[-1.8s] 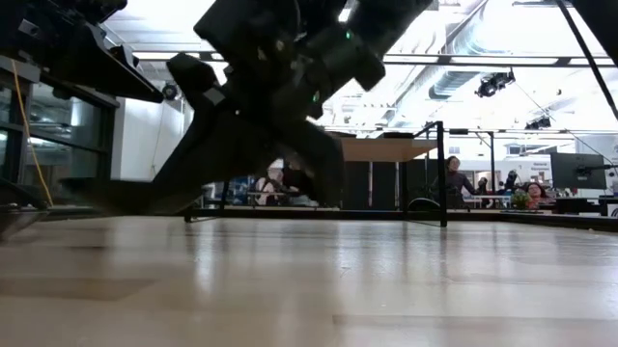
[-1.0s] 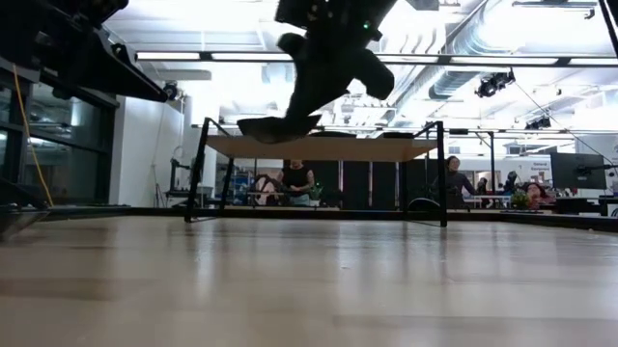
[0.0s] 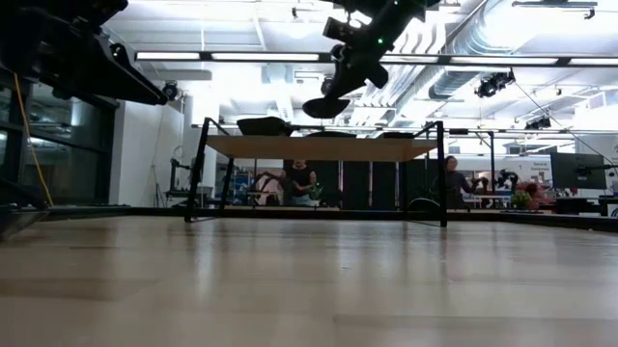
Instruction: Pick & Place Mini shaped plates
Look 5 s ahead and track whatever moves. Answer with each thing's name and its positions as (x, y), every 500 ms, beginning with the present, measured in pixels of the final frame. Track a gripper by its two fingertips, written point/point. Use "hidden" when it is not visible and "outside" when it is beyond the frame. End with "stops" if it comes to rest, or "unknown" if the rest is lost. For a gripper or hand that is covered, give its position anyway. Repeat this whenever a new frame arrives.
small dark shaped plate: (325, 107) (325, 115) (327, 123) (329, 129) hidden hidden hidden hidden hidden hidden hidden
robot's left gripper: (164, 74)/(156, 72) (167, 73)/(160, 73) (166, 73)/(160, 73) (166, 73)/(160, 73) (166, 73)/(160, 73) (165, 75)/(157, 74) (130, 119)/(121, 114) (68, 159)/(56, 147) outside outside outside
robot's right gripper: (324, 101)/(324, 101) (323, 109)/(323, 109) (324, 118)/(324, 118) (327, 123)/(327, 123) (328, 123)/(328, 122) (328, 122)/(327, 121) (331, 87)/(330, 86) (352, 90)/(350, 90) (362, 87)/(358, 87) (364, 82)/(359, 83) (366, 74)/(360, 75)

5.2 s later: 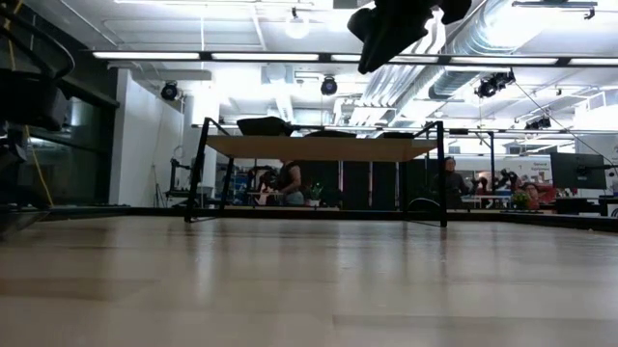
small glossy dark shaped plate: (12, 224) (10, 223) (14, 218) (35, 199) (99, 156) (171, 100) (200, 95) (229, 91) (257, 86) (279, 81) (280, 79)
robot's left gripper: outside outside outside (12, 165)/(12, 165) (105, 110)/(105, 110) (157, 57)/(157, 57) (177, 40)/(177, 40) (214, 50)/(214, 50) (234, 54)/(234, 54) (259, 50)/(259, 50) (260, 41)/(260, 41)
robot's right gripper: (367, 71)/(361, 73) (368, 71)/(362, 73) (368, 71)/(362, 73) (368, 70)/(362, 72) (358, 82)/(351, 84) (305, 72)/(304, 75) (304, 44)/(306, 49) (290, 54)/(295, 58) (288, 58)/(299, 67) (292, 67)/(304, 74) (297, 74)/(305, 78)

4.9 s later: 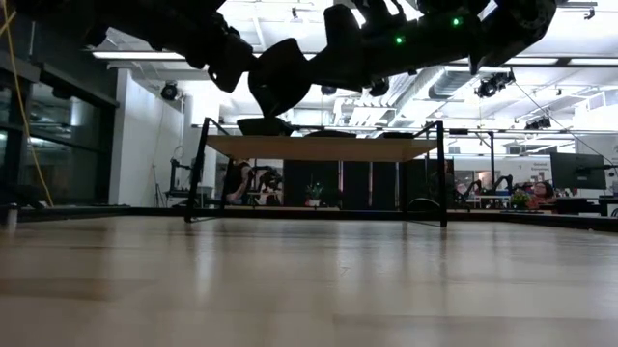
small glossy dark shaped plate: (280, 79) (280, 80) (287, 83) (290, 84) (291, 84) (290, 82) (289, 87) (328, 67) (342, 69) (349, 76) (342, 97)
robot's left gripper: (259, 45)/(259, 45) (260, 43)/(260, 43) (269, 52)/(269, 52) (269, 52)/(269, 52) (271, 50)/(271, 50) (274, 49)/(276, 51) (269, 34)/(277, 45) (239, 11)/(244, 27) (229, 29)/(232, 44) (208, 49)/(210, 62) (197, 70)/(196, 83)
robot's right gripper: (296, 73)/(305, 78) (302, 73)/(311, 77) (303, 71)/(313, 76) (309, 80)/(316, 83) (312, 83)/(312, 83) (312, 82)/(312, 82) (310, 87)/(310, 87) (342, 70)/(342, 70) (361, 71)/(361, 71) (359, 72)/(359, 72) (344, 89)/(344, 89)

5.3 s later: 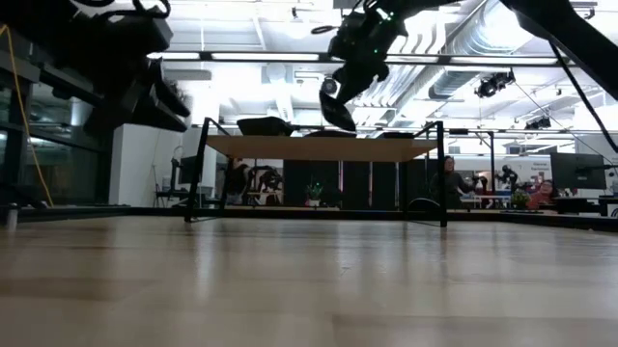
robot's left gripper: (188, 91)/(185, 104) (185, 95)/(184, 108) (185, 95)/(184, 108) (185, 96)/(184, 109) (186, 98)/(183, 111) (182, 99)/(178, 111) (154, 118)/(150, 128) (158, 69)/(152, 75) (181, 68)/(175, 72) (167, 87)/(163, 90) (157, 74)/(156, 75)
robot's right gripper: (336, 105)/(336, 105) (334, 110)/(334, 110) (331, 108)/(331, 108) (332, 109)/(332, 109) (335, 111)/(335, 111) (336, 110)/(334, 111) (344, 74)/(341, 78) (338, 67)/(338, 67) (352, 69)/(352, 69) (375, 82)/(375, 82) (432, 80)/(432, 80)

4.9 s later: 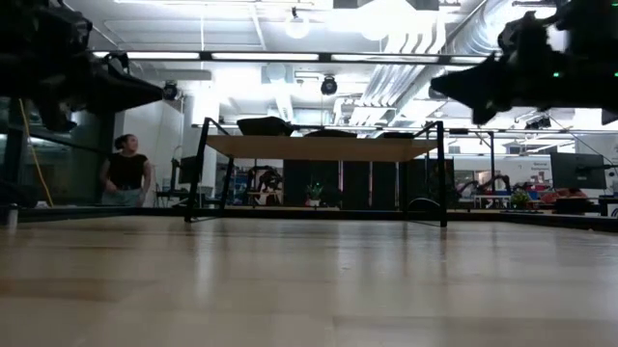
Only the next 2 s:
robot's right gripper: (425, 84)/(425, 84) (457, 93)/(457, 93) (476, 101)/(476, 101) stops

